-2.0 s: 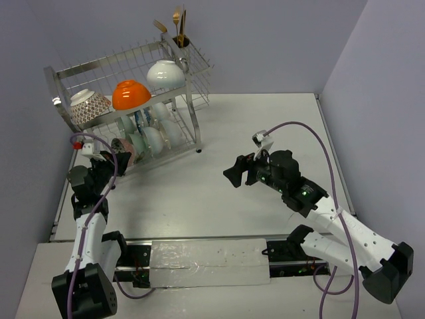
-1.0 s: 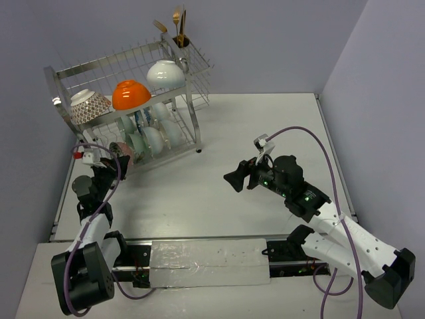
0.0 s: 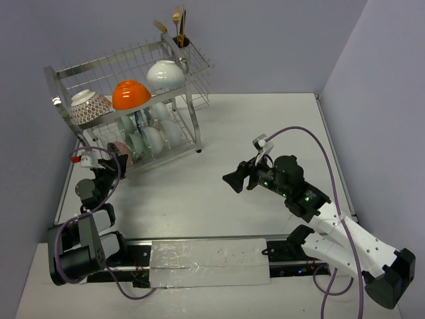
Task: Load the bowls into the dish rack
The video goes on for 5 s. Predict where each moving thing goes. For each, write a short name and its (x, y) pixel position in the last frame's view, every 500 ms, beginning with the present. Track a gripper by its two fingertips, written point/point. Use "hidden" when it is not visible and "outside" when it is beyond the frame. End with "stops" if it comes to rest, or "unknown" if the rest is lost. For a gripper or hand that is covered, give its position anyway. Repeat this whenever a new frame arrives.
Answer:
robot's left gripper: (126, 155)/(126, 155) (126, 150)/(126, 150) (127, 150)/(127, 150) (126, 148)/(126, 148) (123, 149)/(123, 149) (124, 148)/(124, 148) (124, 148)/(124, 148) (126, 147)/(126, 147) stops

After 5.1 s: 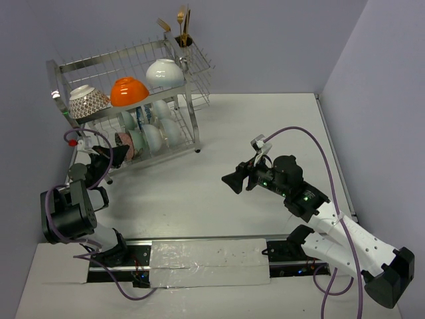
pink bowl with black floral interior: (124, 146) (123, 148) (122, 149) (121, 150) (120, 151) (119, 152) (119, 152) (118, 153) (118, 153) (119, 151) (120, 148)
robot's left gripper: (128, 145)/(128, 145) (128, 146)/(128, 146) (125, 147)/(125, 147) (124, 147)/(125, 147) (123, 147)/(123, 147) (117, 147)/(117, 147) (122, 147)/(123, 146) (120, 149)/(123, 148) (123, 148)/(123, 148) (124, 147)/(124, 147) (123, 143)/(123, 143)

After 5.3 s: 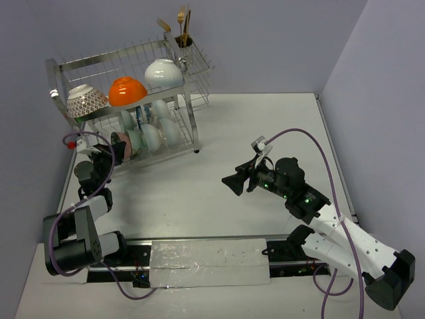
robot's right gripper: (222, 178)/(235, 168) (221, 180)/(233, 169) (221, 182)/(233, 171) (221, 182)/(232, 170) (220, 183)/(231, 171) (220, 184)/(230, 171) (220, 185)/(230, 172) (219, 186)/(229, 173) (217, 187)/(227, 174) (216, 187)/(226, 174) (215, 190)/(224, 177)

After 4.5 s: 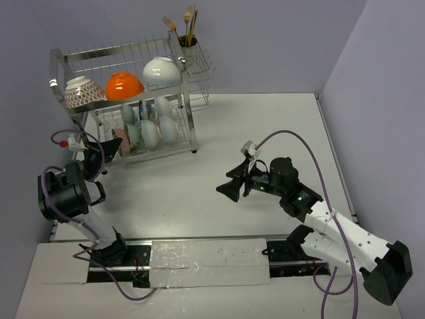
pink bowl with black floral interior: (120, 142) (121, 140) (120, 139) (117, 138) (120, 141) (131, 150) (161, 176) (175, 184) stops
robot's left gripper: (121, 139)/(121, 139) (121, 136)/(121, 136) (122, 135)/(122, 135) (120, 137)/(120, 137) (114, 133)/(114, 133) (136, 145)/(136, 145) (177, 179)/(177, 179) (183, 181)/(190, 182) (174, 168)/(193, 170) (99, 149)/(118, 140) (78, 147)/(93, 138)

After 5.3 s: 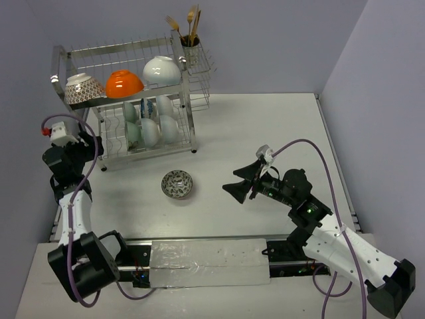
two-tier metal dish rack: (132, 100) (132, 100) (132, 100) (132, 100) (133, 100) (145, 99) (161, 98) (169, 100) stops
robot's left gripper: (83, 142)/(99, 137) (101, 143)/(109, 142) (114, 149)/(121, 148) (79, 148)/(91, 140) (86, 143)/(98, 139) (100, 148)/(106, 145) (144, 154)/(149, 154) (154, 160)/(160, 159) (139, 161)/(153, 157) (125, 172)/(145, 163) (125, 173)/(146, 165)
robot's right gripper: (223, 185)/(233, 171) (224, 186)/(234, 172) (225, 186)/(235, 171) (228, 186)/(237, 170) (227, 187)/(236, 172) (227, 188)/(235, 172) (226, 188)/(235, 172) (225, 188)/(234, 173) (224, 182)/(235, 170) (200, 174)/(213, 171) (190, 177)/(199, 176)

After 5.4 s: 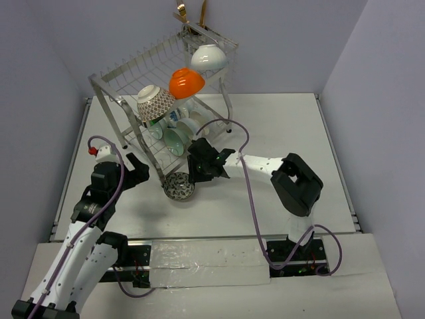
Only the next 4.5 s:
pink bowl with black floral interior: (179, 186) (182, 172) (184, 159) (184, 145) (180, 132) (175, 130) (167, 134) (163, 135) stops
robot's left gripper: (126, 174)/(147, 165) (128, 174)/(147, 166) (122, 171)/(139, 162) (115, 153)/(129, 146) (129, 141)/(142, 144) (139, 133)/(147, 140) (142, 134)/(149, 140) (145, 136)/(150, 140) (142, 137)/(148, 140) (149, 141)/(153, 144)
robot's right gripper: (189, 181)/(197, 180) (193, 182)/(193, 182) (200, 157)/(200, 157) (200, 138)/(200, 138) (197, 129)/(197, 129) (191, 125)/(191, 125) (182, 132)/(182, 132) (178, 130)/(178, 130) stops

